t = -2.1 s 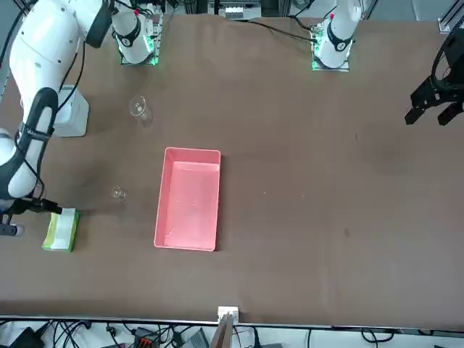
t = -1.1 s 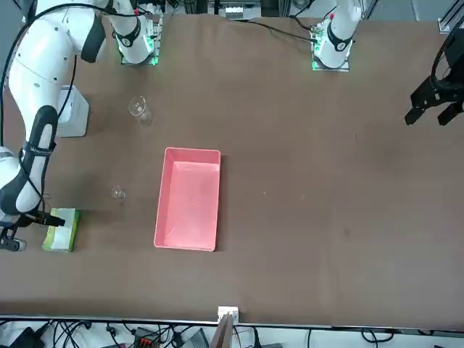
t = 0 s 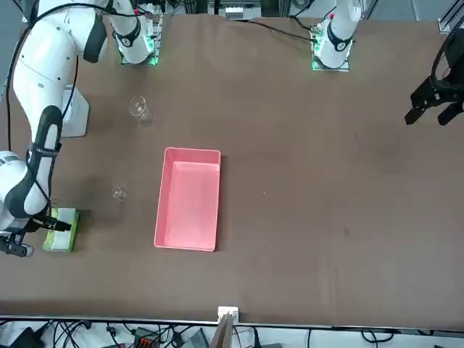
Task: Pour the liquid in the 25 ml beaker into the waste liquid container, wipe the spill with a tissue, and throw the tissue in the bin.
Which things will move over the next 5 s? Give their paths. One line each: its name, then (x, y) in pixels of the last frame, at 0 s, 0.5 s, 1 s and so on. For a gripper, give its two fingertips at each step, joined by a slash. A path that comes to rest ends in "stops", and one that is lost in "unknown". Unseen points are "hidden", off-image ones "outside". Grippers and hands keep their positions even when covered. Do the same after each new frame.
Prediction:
left gripper: (71, 228)/(67, 225) (71, 227)/(68, 225) (71, 226)/(68, 224) (70, 225)/(68, 223) (68, 224)/(67, 222) (66, 223)/(66, 221) (65, 223)/(65, 220) (64, 223)/(64, 220) (63, 222)/(63, 220) (62, 221)/(62, 219) (59, 223)/(59, 221)

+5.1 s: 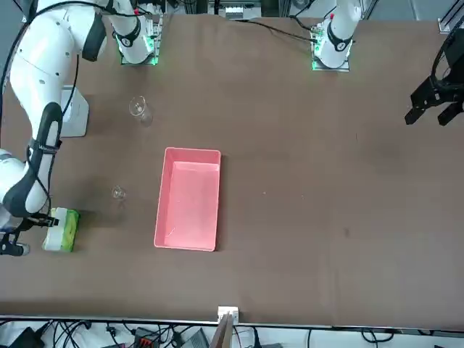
white tissue: (56, 229) (51, 228) (49, 227) (55, 227) (83, 231) (117, 238) (138, 241) (143, 235) (145, 227) (148, 222) (150, 221)
left gripper: (59, 223)/(59, 221) (55, 223)/(55, 221) (54, 219)/(54, 217) (60, 217)/(60, 215) (90, 221)/(90, 218) (120, 227)/(120, 225) (136, 230)/(136, 227) (141, 225)/(141, 222) (144, 217)/(144, 215) (146, 212)/(146, 209) (148, 209)/(148, 206)

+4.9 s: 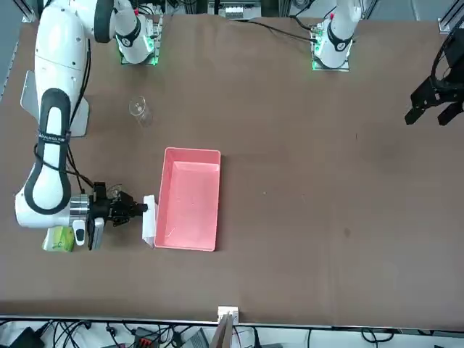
white tissue: (149, 221) (151, 220) (152, 221) (152, 221) (152, 221) (152, 223) (153, 224) (154, 225) (154, 226) stops
left gripper: (148, 209)/(148, 207) (149, 209)/(149, 206) (150, 208)/(150, 206) (151, 209)/(151, 207) (151, 211)/(151, 209) (152, 212)/(152, 210) (153, 214)/(153, 211) (155, 216)/(155, 213) (156, 217)/(156, 214) stops

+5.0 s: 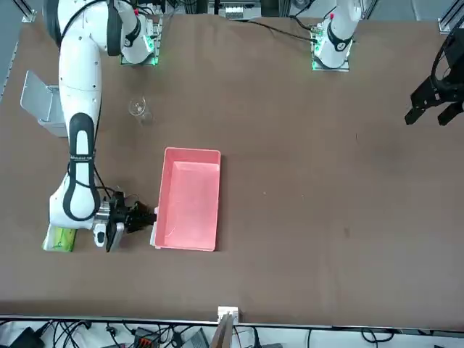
white tissue: (156, 228) (157, 230) (157, 232) (157, 232) (157, 232) (157, 232) (156, 231) (154, 228) (132, 222) (101, 208) (68, 194)
left gripper: (157, 219)/(157, 217) (158, 221)/(158, 219) (159, 223)/(159, 221) (159, 224)/(159, 222) (159, 225)/(159, 223) (159, 225)/(159, 223) (156, 225)/(156, 223) (152, 224)/(152, 222) (126, 211)/(126, 209) (96, 195)/(96, 192) (65, 178)/(65, 175)

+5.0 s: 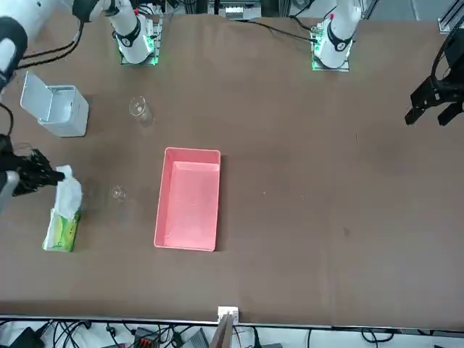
white tissue: (68, 194) (68, 190) (65, 189) (65, 190) (75, 198) (83, 204) (78, 196) (61, 180) (55, 156) (51, 133) (60, 104)
left gripper: (65, 178)/(65, 175) (62, 176)/(62, 173) (59, 175)/(59, 172) (59, 175)/(59, 172) (69, 184)/(69, 181) (78, 191)/(78, 188) (73, 182)/(73, 179) (58, 165)/(58, 162) (51, 141)/(51, 139) (46, 117)/(46, 115) (54, 91)/(54, 88)

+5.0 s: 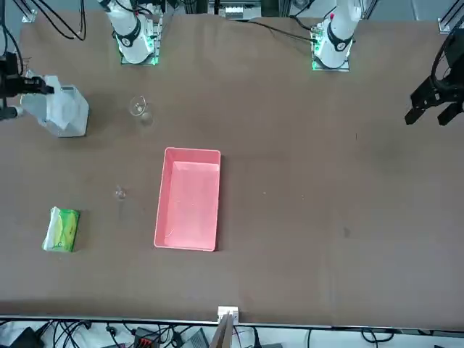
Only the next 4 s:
white tissue: (60, 104) (62, 94) (62, 90) (60, 87) (58, 89) (56, 92) (54, 96) (51, 98) (47, 98)
left gripper: (54, 91)/(54, 88) (56, 80)/(56, 78) (54, 76)/(54, 74) (51, 73)/(51, 71) (47, 75)/(47, 72) (46, 79)/(46, 76) (44, 83)/(44, 80) (43, 87)/(43, 84) (42, 87)/(42, 85)

